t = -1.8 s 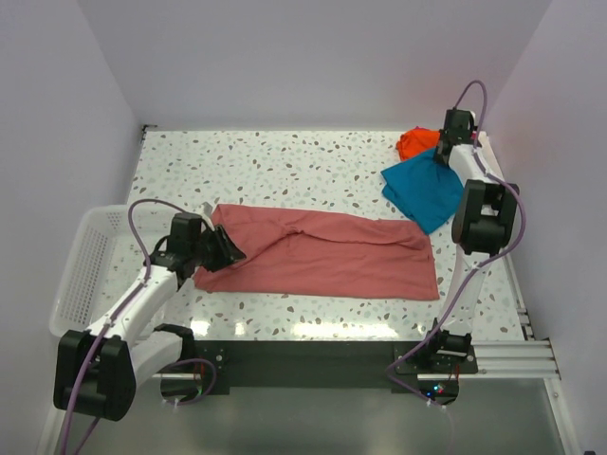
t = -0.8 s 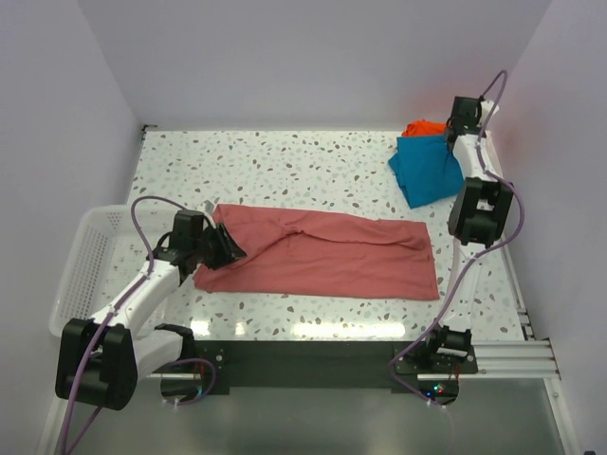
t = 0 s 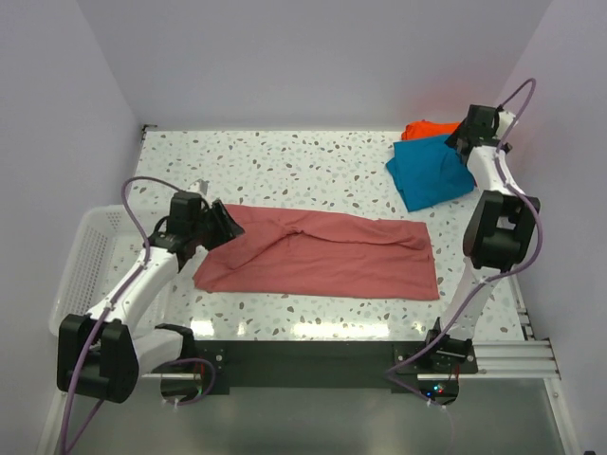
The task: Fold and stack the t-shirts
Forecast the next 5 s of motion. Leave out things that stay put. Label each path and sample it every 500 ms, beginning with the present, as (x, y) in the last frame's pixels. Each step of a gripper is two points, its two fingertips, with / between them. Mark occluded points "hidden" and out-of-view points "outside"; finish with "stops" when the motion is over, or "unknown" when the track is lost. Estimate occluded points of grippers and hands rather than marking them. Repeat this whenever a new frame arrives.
robot's left gripper: (230, 237)/(243, 231) (244, 221)/(261, 215) (257, 217)/(274, 211) (269, 215)/(279, 213) (270, 219)/(275, 218) (272, 221)/(272, 220) (273, 225)/(273, 225) (275, 230)/(275, 230) (280, 241)/(280, 241) stops
robot's right gripper: (459, 146)/(482, 165) (422, 195)/(448, 213) (414, 217)/(440, 233) (415, 220)/(441, 235) (412, 227)/(437, 241) (416, 229)/(426, 235) (419, 235)/(420, 236) (420, 238)/(420, 238) (418, 236)/(424, 240) (416, 239)/(425, 244) (421, 239)/(421, 239)

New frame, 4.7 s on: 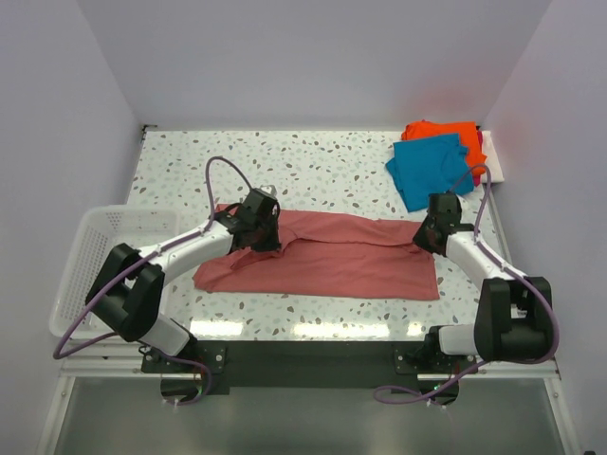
dusty pink t-shirt: (317, 254) (317, 254) (317, 255) (317, 255) (317, 255) (317, 255) (314, 254) (311, 253) (312, 254) (309, 243) (285, 227)
robot's left gripper: (280, 247)/(280, 247) (279, 243)/(279, 243) (273, 260)/(279, 260) (238, 254)/(254, 250) (223, 233)/(234, 229) (225, 223)/(231, 220) (223, 209)/(223, 209) (214, 205)/(227, 199) (238, 237)/(241, 236) (251, 206)/(253, 205) (267, 153)/(289, 148)
robot's right gripper: (419, 243)/(420, 243) (427, 232)/(427, 232) (424, 247)/(431, 251) (405, 245)/(415, 250) (370, 247)/(379, 248) (358, 245)/(366, 246) (357, 246)/(364, 246) (362, 241)/(373, 242) (378, 237)/(390, 238) (370, 255)/(381, 257) (281, 254)/(301, 258)

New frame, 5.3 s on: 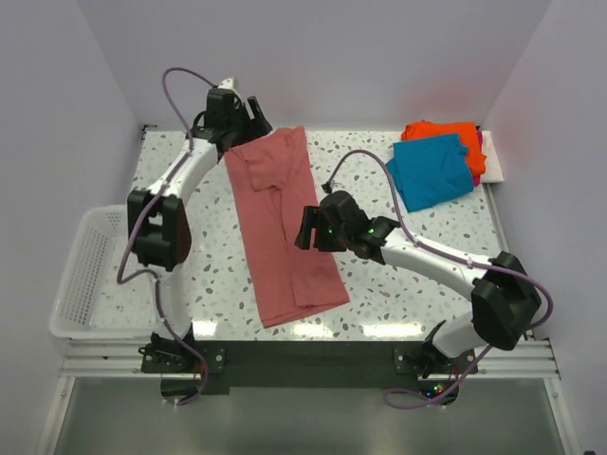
dusty pink t-shirt: (284, 226) (284, 226) (284, 226) (284, 226) (286, 235) (284, 218) (283, 208) (282, 203) stops
robot's left gripper: (250, 135)/(271, 128) (247, 259)/(259, 255) (249, 304)/(265, 300) (259, 318)/(274, 315) (267, 331)/(267, 331) (263, 290)/(263, 290) (254, 238)/(254, 238) (252, 217)/(252, 217) (239, 204)/(256, 197) (267, 231)/(268, 230) (270, 246)/(270, 246)
robot's right gripper: (297, 243)/(319, 244) (330, 282)/(346, 280) (337, 293)/(348, 292) (339, 297)/(342, 296) (342, 314)/(343, 314) (329, 277)/(329, 277) (317, 233)/(318, 233) (316, 208)/(316, 208) (316, 195)/(335, 197) (306, 214)/(307, 214) (310, 198)/(313, 198)

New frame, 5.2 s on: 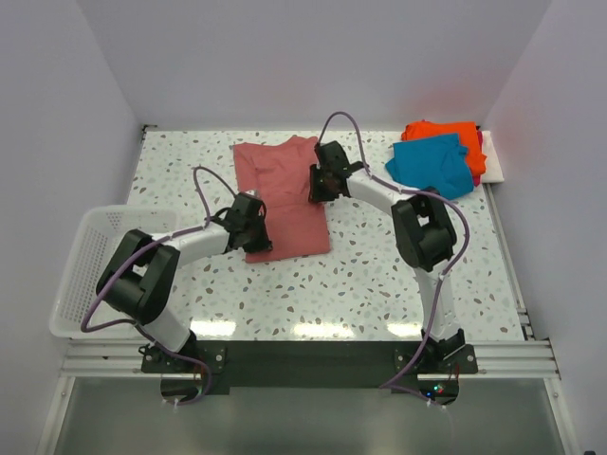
dusty pink t-shirt: (282, 199) (285, 202) (291, 215) (295, 225) (295, 225) (295, 225) (294, 231) (295, 248) (296, 235) (296, 220) (295, 213)
robot's left gripper: (270, 246)/(271, 246) (270, 248)/(272, 248) (277, 274)/(279, 273) (254, 278)/(270, 274) (247, 287)/(263, 282) (253, 286)/(265, 282) (260, 285)/(260, 285) (261, 312)/(261, 312) (264, 261)/(264, 261) (253, 201)/(253, 201) (239, 182)/(256, 171)
robot's right gripper: (310, 200)/(315, 200) (311, 209)/(319, 208) (322, 231)/(332, 230) (334, 232)/(352, 232) (340, 277)/(354, 281) (334, 281)/(345, 285) (334, 279)/(334, 279) (346, 301)/(346, 301) (350, 247)/(350, 247) (329, 188)/(330, 188) (345, 171)/(366, 176)

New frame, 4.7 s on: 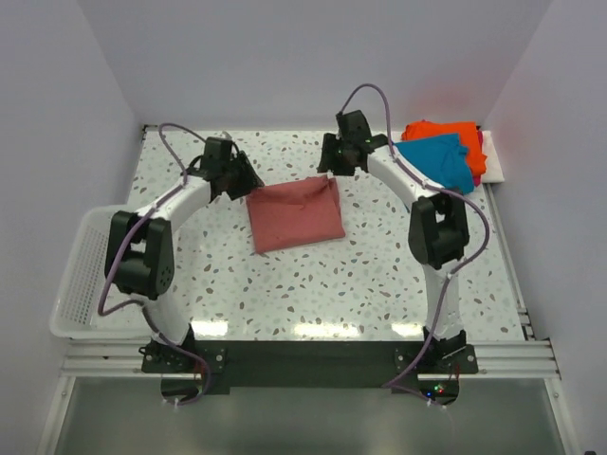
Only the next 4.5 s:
dusty pink t-shirt: (295, 213) (295, 213) (295, 213) (295, 213) (299, 212) (356, 189) (402, 169) (430, 158) (435, 164) (437, 163)
robot's left gripper: (249, 191)/(262, 184) (247, 173)/(261, 166) (295, 205)/(304, 203) (297, 221)/(306, 219) (295, 207)/(305, 205) (276, 192)/(287, 191) (274, 201)/(284, 201) (278, 207)/(289, 207) (276, 209)/(290, 209) (263, 220)/(277, 220)
robot's right gripper: (320, 171)/(333, 173) (355, 170)/(376, 175) (344, 190)/(366, 193) (316, 201)/(339, 200) (329, 202)/(329, 202) (395, 165)/(395, 165) (429, 138)/(429, 138) (454, 134)/(477, 129) (431, 142)/(465, 145) (342, 207)/(375, 204)

